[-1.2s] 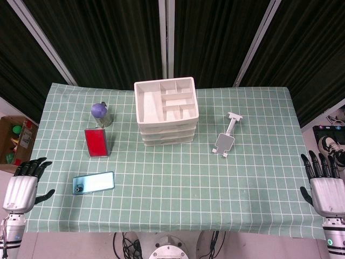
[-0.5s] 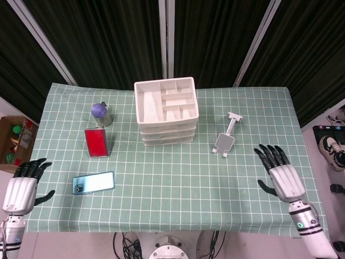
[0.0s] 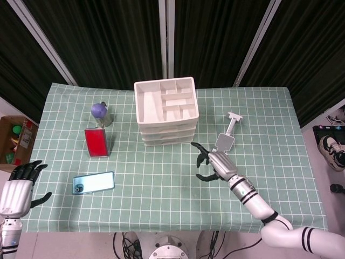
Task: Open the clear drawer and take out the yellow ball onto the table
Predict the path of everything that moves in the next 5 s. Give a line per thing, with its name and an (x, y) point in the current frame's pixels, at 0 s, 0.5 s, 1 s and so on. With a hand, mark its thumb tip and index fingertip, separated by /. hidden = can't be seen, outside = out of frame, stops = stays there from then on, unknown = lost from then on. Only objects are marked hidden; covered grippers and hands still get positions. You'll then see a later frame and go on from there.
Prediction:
clear plastic drawer: (167, 111) (167, 111) (166, 110) (164, 111) (165, 118) (165, 121) (165, 121) (165, 126) (166, 132) (167, 139) (167, 138)
yellow ball: hidden hidden hidden hidden hidden (161, 127) (161, 127) (161, 133) (162, 141) (163, 149) (162, 149)
small red cap: hidden hidden hidden hidden hidden (151, 124) (151, 123) (151, 128) (150, 134) (151, 141) (151, 140)
small green block: hidden hidden hidden hidden (173, 127) (174, 129) (174, 130) (175, 135) (176, 142) (178, 148) (177, 148)
right hand: (196, 175)/(191, 143) (171, 162)/(169, 134) (160, 157)/(159, 130) (158, 155)/(156, 130) (163, 162)/(159, 137) (174, 166)/(168, 138) (183, 160)/(176, 131) (188, 162)/(180, 136) (192, 168)/(184, 144) (197, 172)/(187, 147) (193, 165)/(180, 133)

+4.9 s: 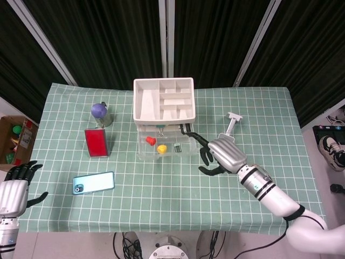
yellow ball: (162, 149) (162, 149) (161, 149) (160, 148) (160, 146) (159, 144) (157, 144) (162, 149) (177, 172) (182, 186) (187, 185)
right hand: (199, 168)/(185, 134) (171, 154)/(157, 129) (164, 149)/(154, 130) (164, 150)/(153, 132) (164, 151)/(155, 135) (163, 150)/(156, 138) (162, 149)/(156, 139) (166, 153)/(161, 144) (181, 175)/(173, 166) (186, 189)/(172, 174) (221, 182)/(208, 153)

